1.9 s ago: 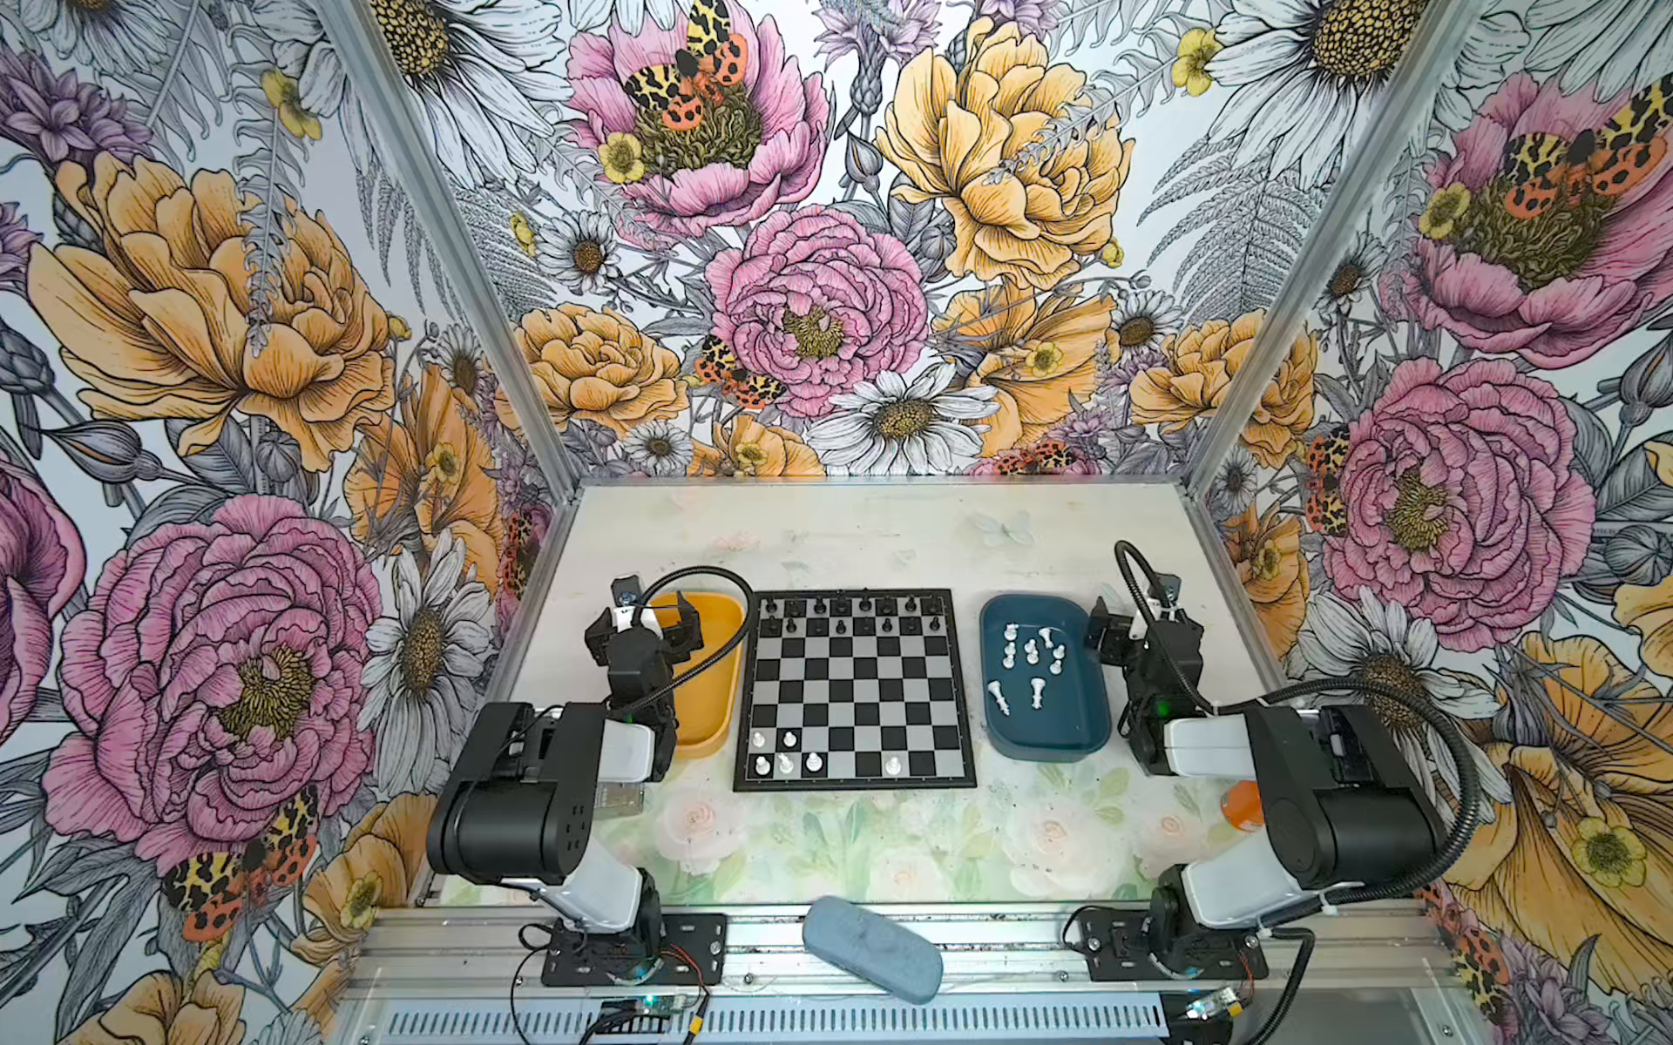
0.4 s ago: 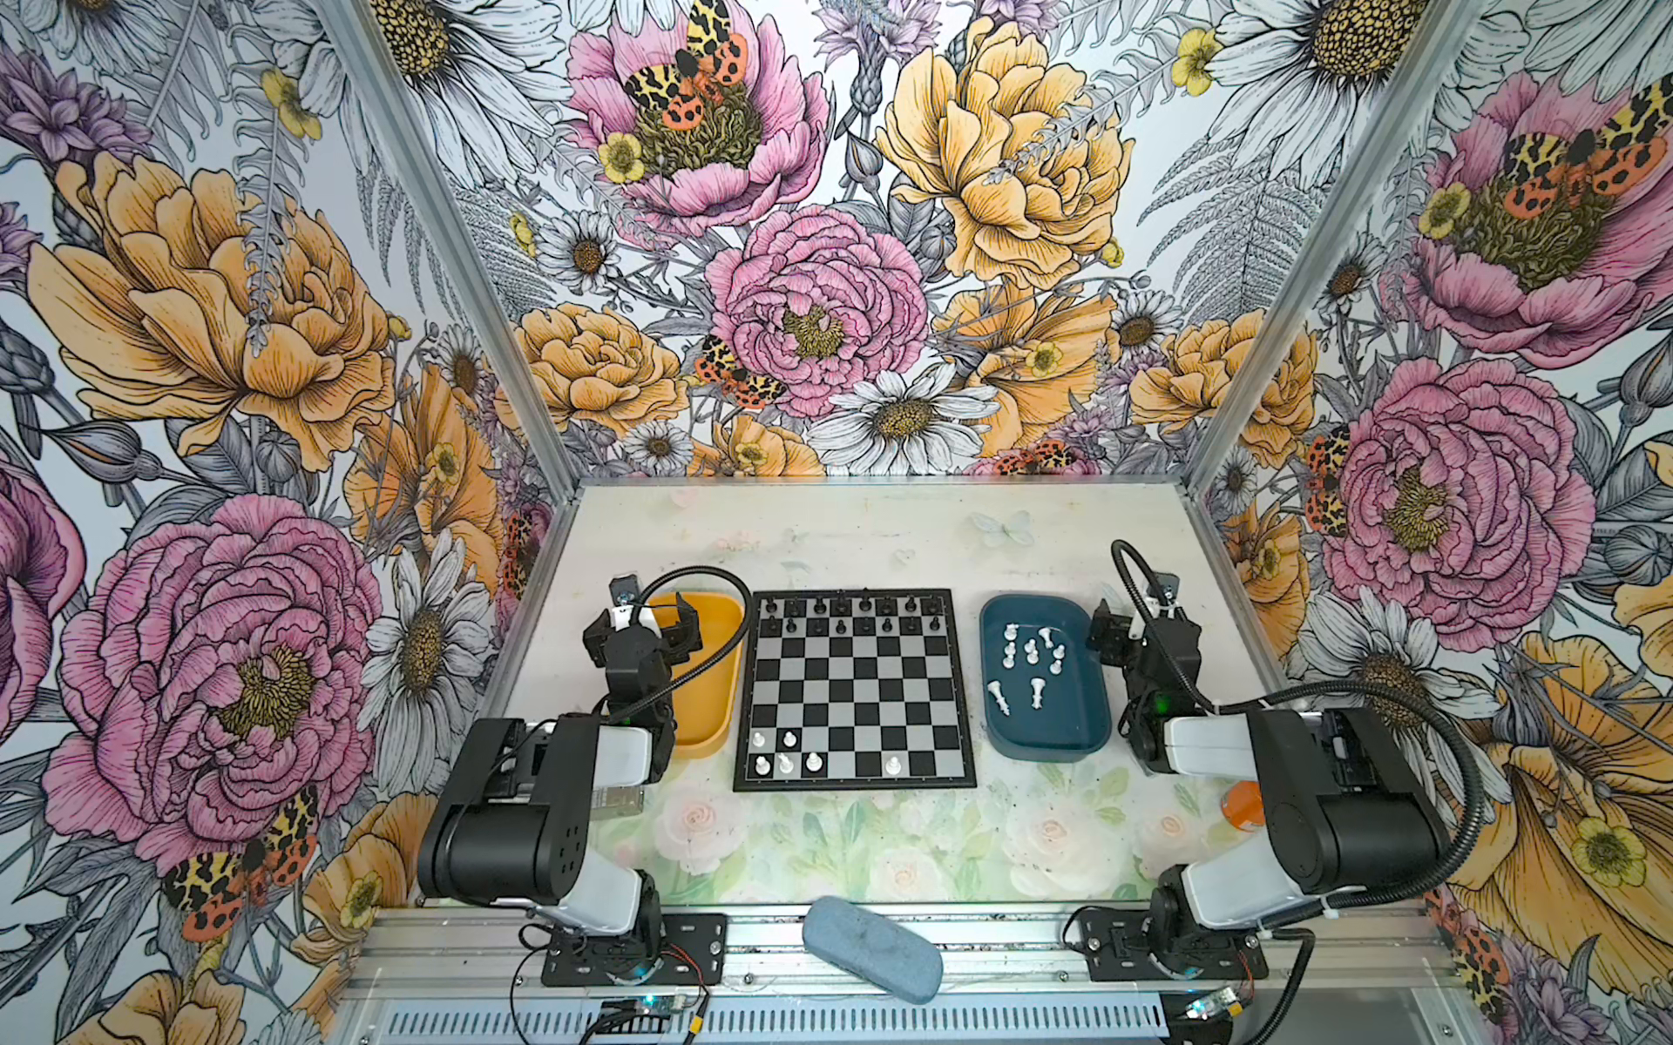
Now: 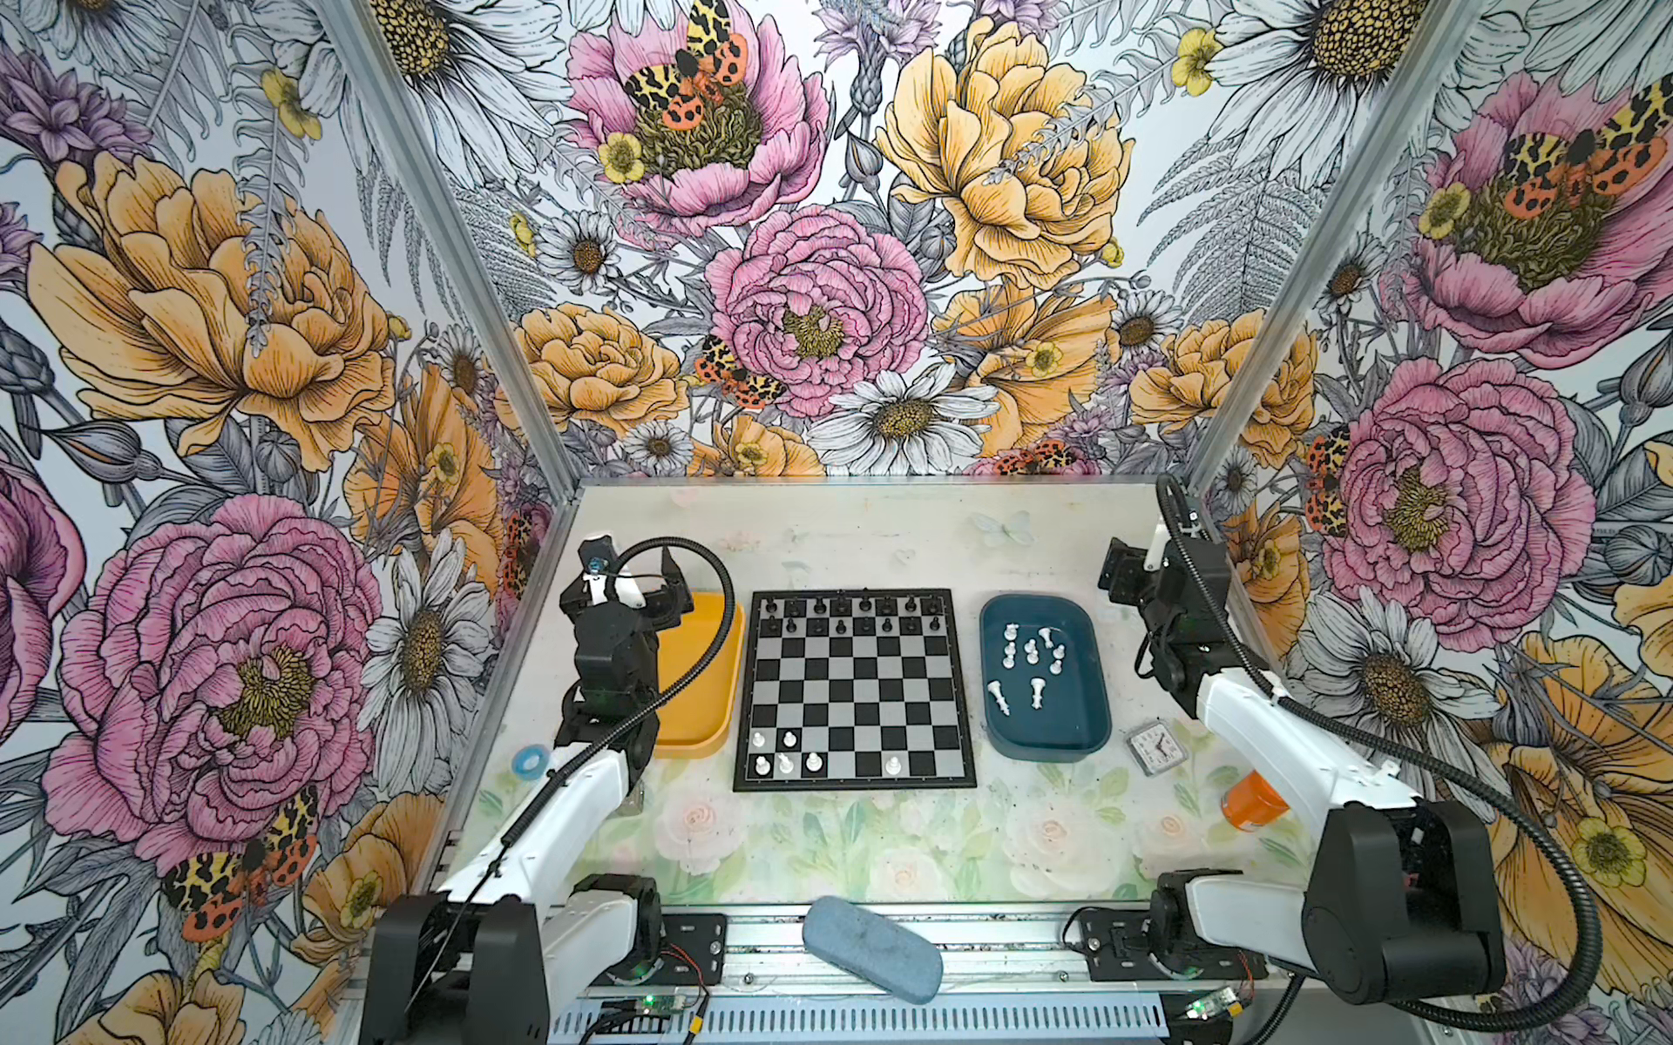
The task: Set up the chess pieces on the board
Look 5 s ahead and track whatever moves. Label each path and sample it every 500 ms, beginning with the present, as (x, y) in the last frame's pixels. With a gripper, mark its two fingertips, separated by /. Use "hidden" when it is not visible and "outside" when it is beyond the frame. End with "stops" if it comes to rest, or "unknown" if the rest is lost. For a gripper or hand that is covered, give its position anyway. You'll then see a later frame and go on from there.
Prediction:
robot's left gripper: (595, 567)/(666, 551) (655, 544)/(718, 536) (691, 549)/(753, 547) stops
robot's right gripper: (1113, 543)/(1170, 553) (1046, 563)/(1075, 567) (1007, 614)/(1031, 619) (1007, 617)/(1026, 623) stops

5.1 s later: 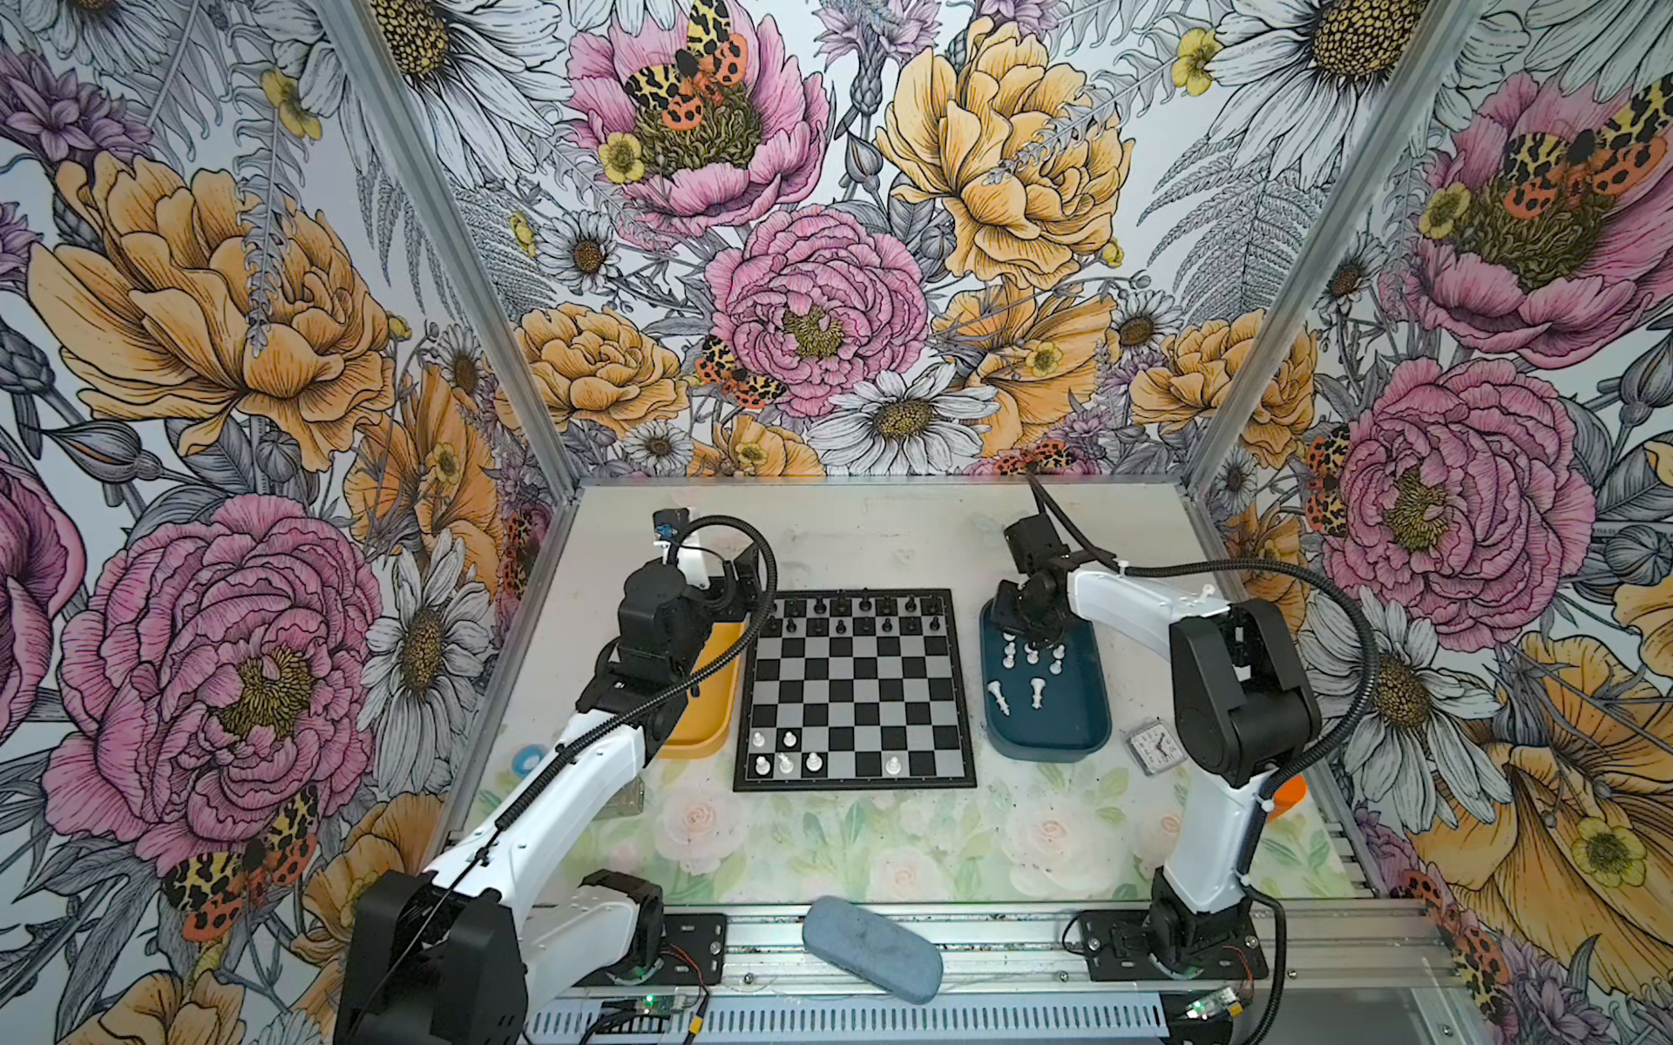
white chess knight: (1012, 632) (1012, 632) (1012, 632) (1012, 627) hidden hidden hidden hidden (925, 763) stops
robot's right gripper: (1005, 625)/(1016, 628) (1005, 626)/(1013, 628) (1008, 626)/(1011, 628) (1011, 624)/(1014, 625) (1001, 611)/(1004, 611) (934, 679)/(937, 678) (927, 731)/(931, 730) (928, 751)/(931, 750) stops

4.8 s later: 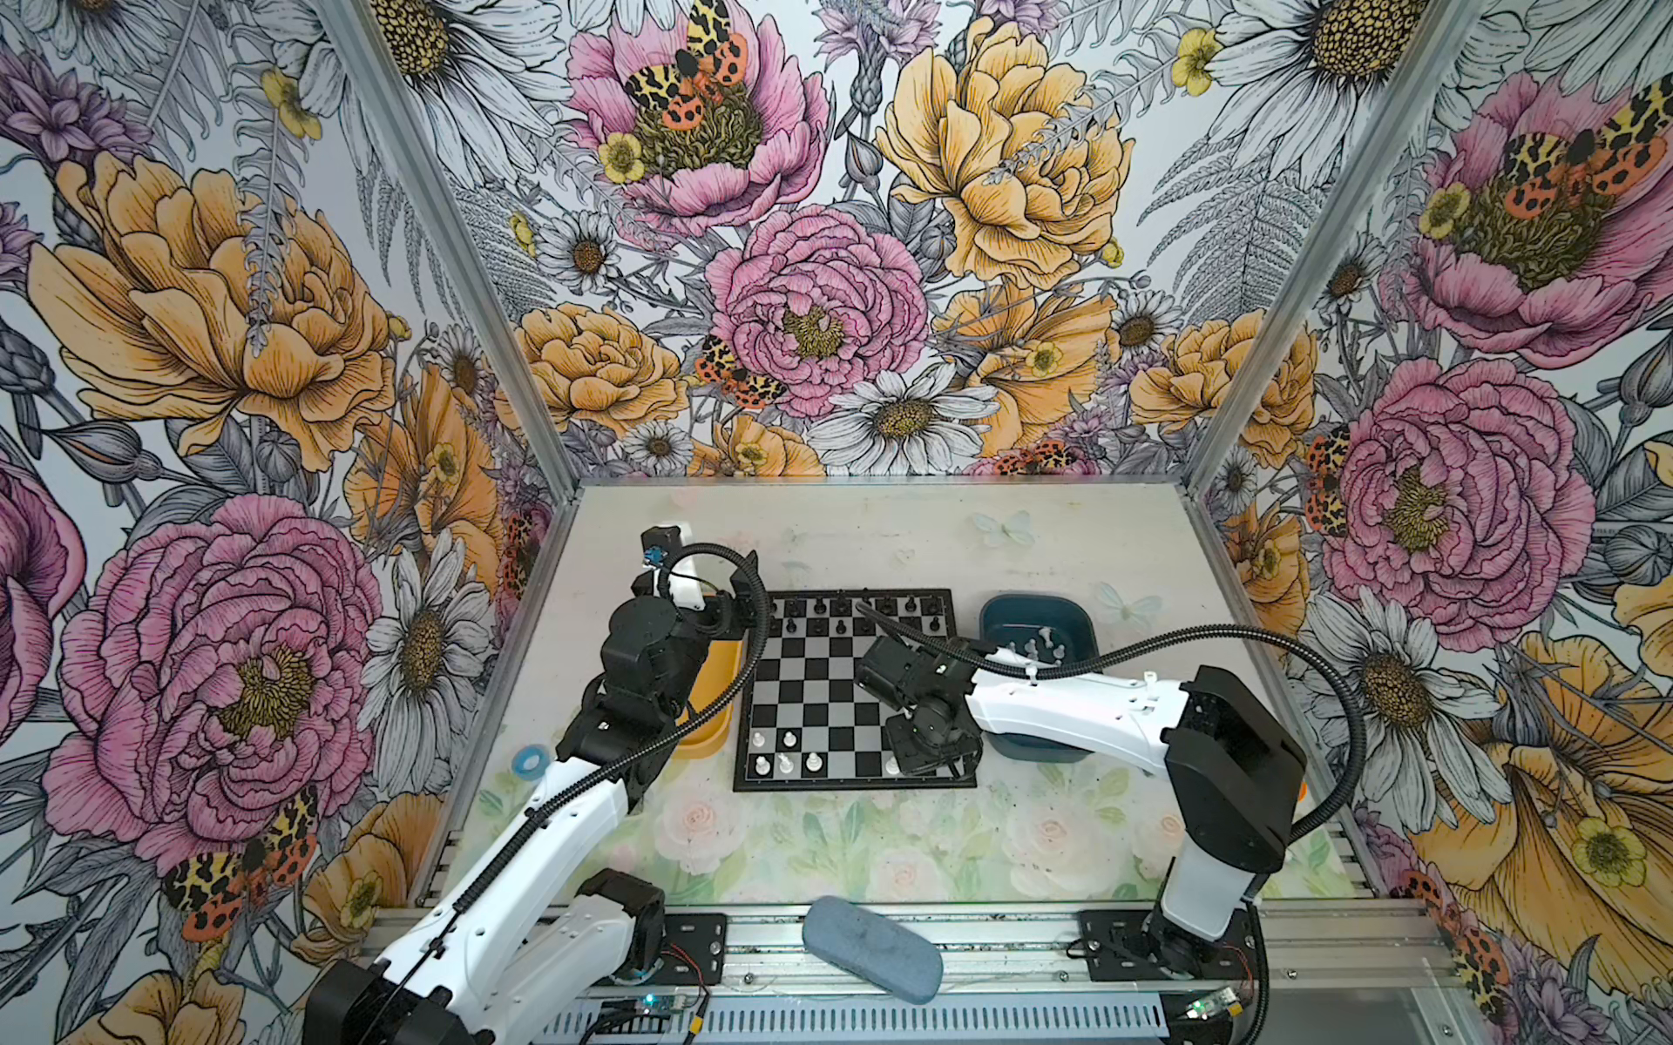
robot's right gripper: (923, 756)/(926, 755) (923, 756)/(926, 755) (916, 762)/(934, 756) (940, 702)/(961, 698) (1034, 643)/(1052, 642) (1019, 641)/(1030, 640) stops

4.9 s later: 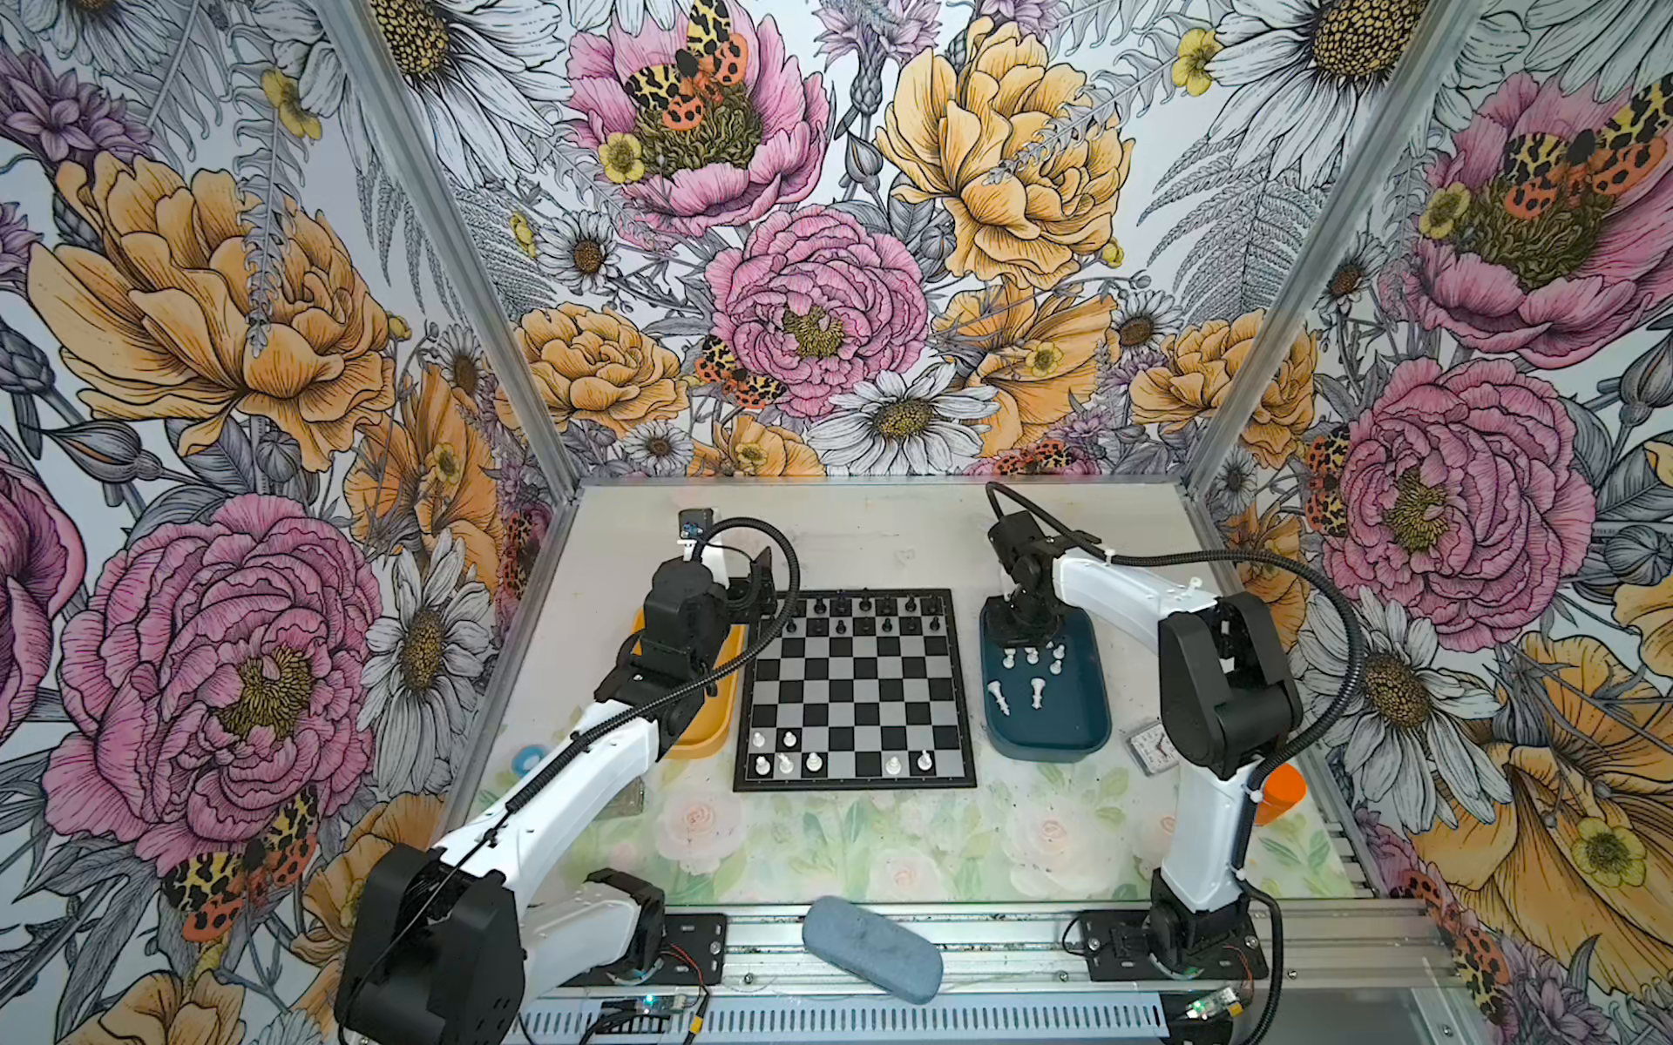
white chess pawn: (1012, 645) (1012, 643) (1012, 641) hidden hidden hidden hidden hidden (816, 737) stops
robot's left gripper: (705, 552)/(768, 552) (705, 552)/(768, 552) (705, 552)/(768, 552) (698, 547)/(763, 546) (684, 555)/(751, 553) (674, 562)/(742, 560) stops
robot's right gripper: (1008, 643)/(1018, 642) (1008, 645)/(1017, 644) (1011, 644)/(1014, 644) (1012, 618)/(1015, 618) (912, 654)/(915, 654) (846, 697)/(849, 695) (824, 717)/(827, 716) (814, 729)/(817, 728) stops

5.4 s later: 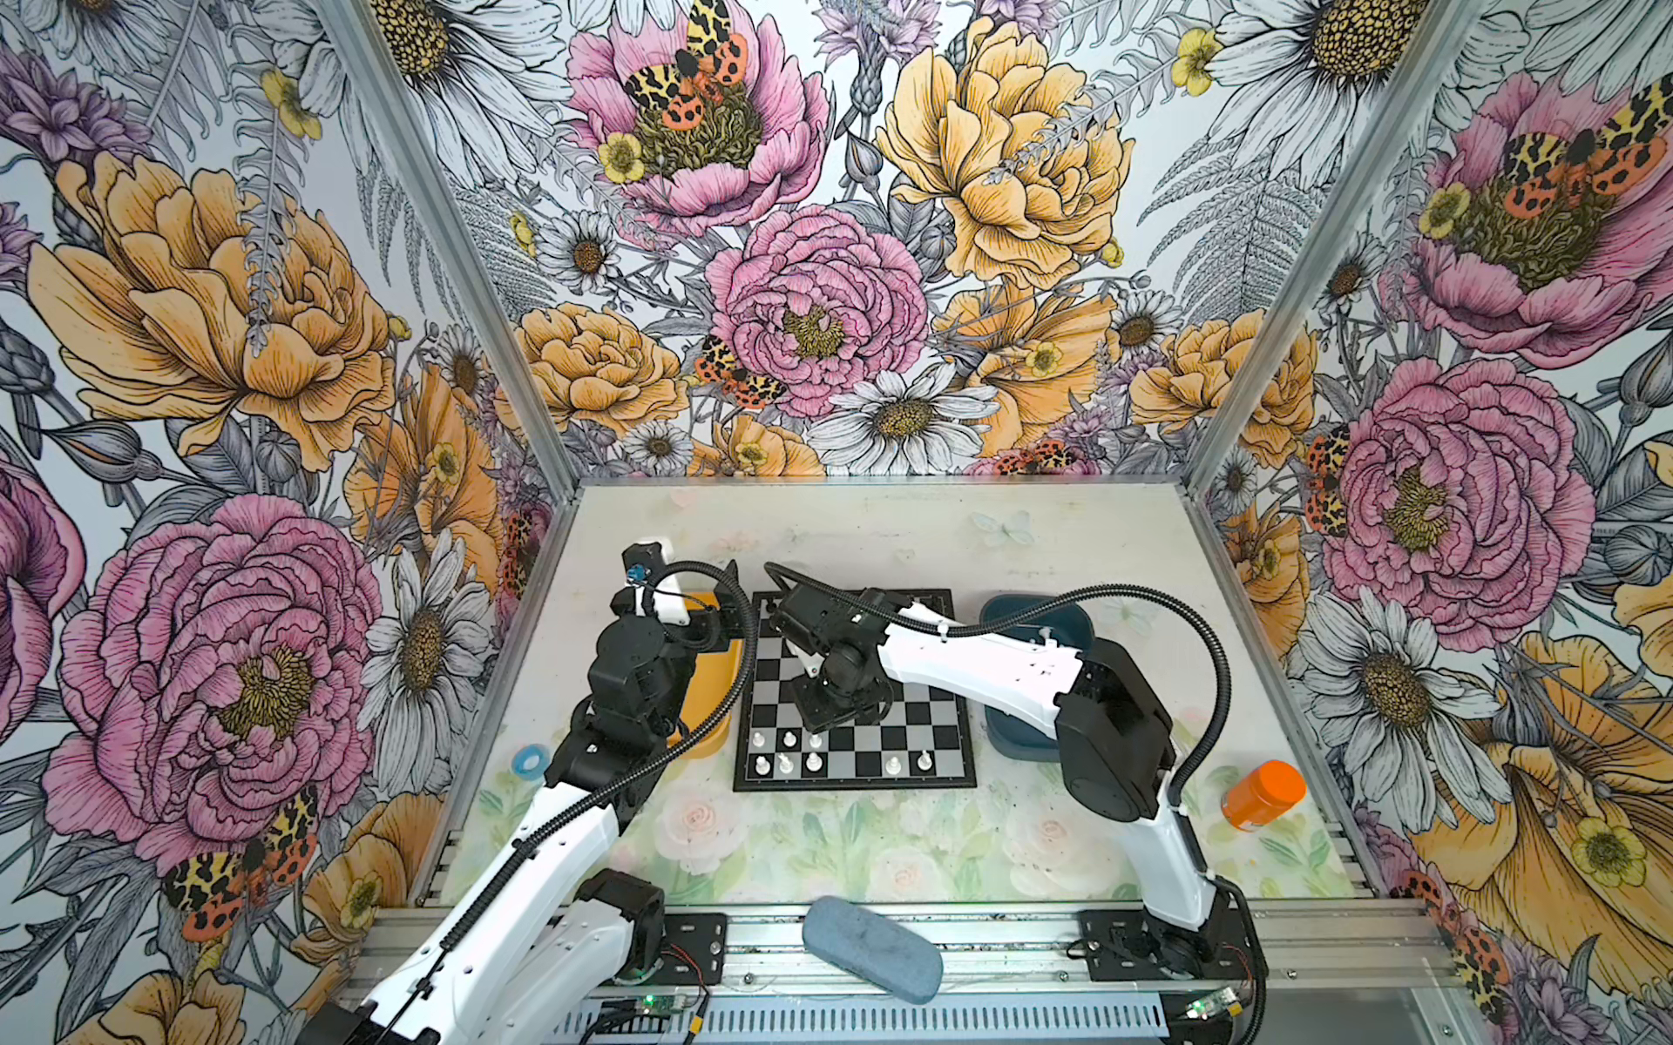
robot's left gripper: (662, 568)/(732, 565) (680, 559)/(754, 569) (723, 565)/(777, 591) (749, 577)/(788, 610) (754, 595)/(796, 624) stops
robot's right gripper: (808, 725)/(833, 714) (908, 645)/(942, 638) (993, 635)/(1029, 633) (1007, 647)/(1024, 646) (1003, 651)/(1020, 651) (1007, 655)/(1020, 655) (1008, 658)/(1016, 657) (1010, 657)/(1013, 657) (998, 638)/(1001, 637) (919, 653)/(922, 652) (885, 686)/(888, 685)

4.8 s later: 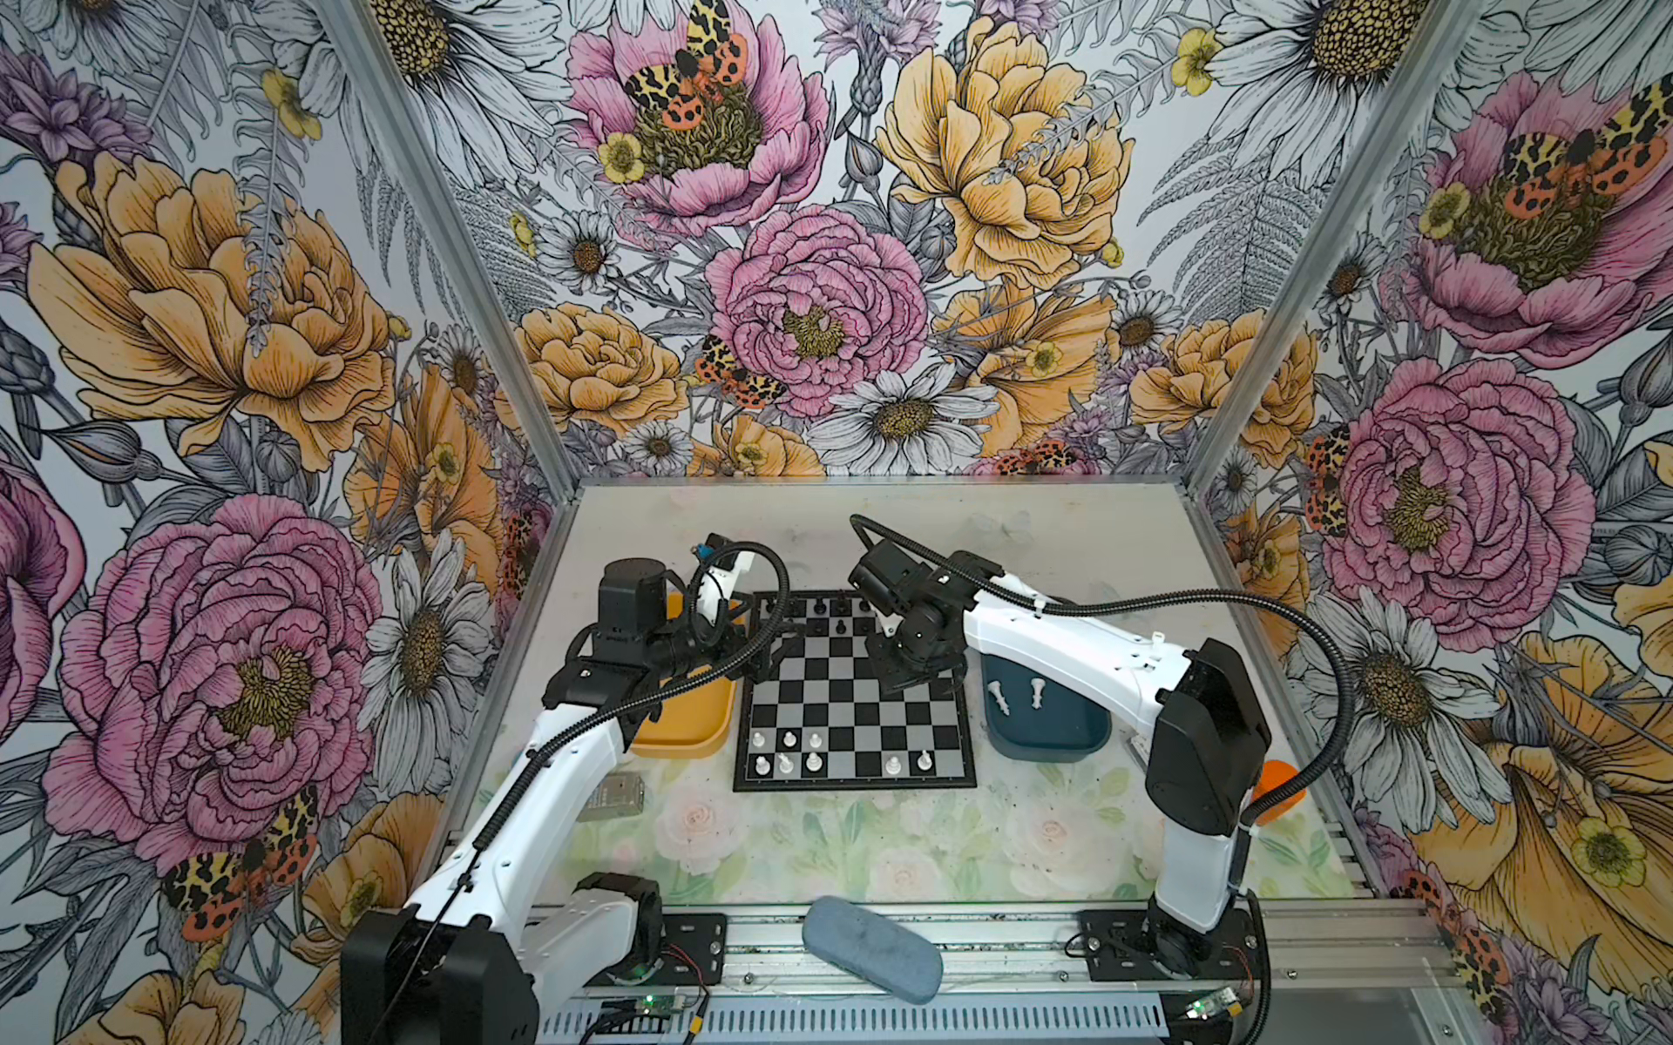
robot's right gripper: (895, 677)/(898, 676) (873, 703)/(876, 702) (855, 723)/(857, 722) (843, 725)/(846, 724) (841, 727)/(844, 726) (841, 728)/(844, 727) (839, 728)/(842, 728) (839, 733)/(842, 732) (840, 732)/(843, 731) (833, 734)/(853, 727) (833, 715)/(860, 707)

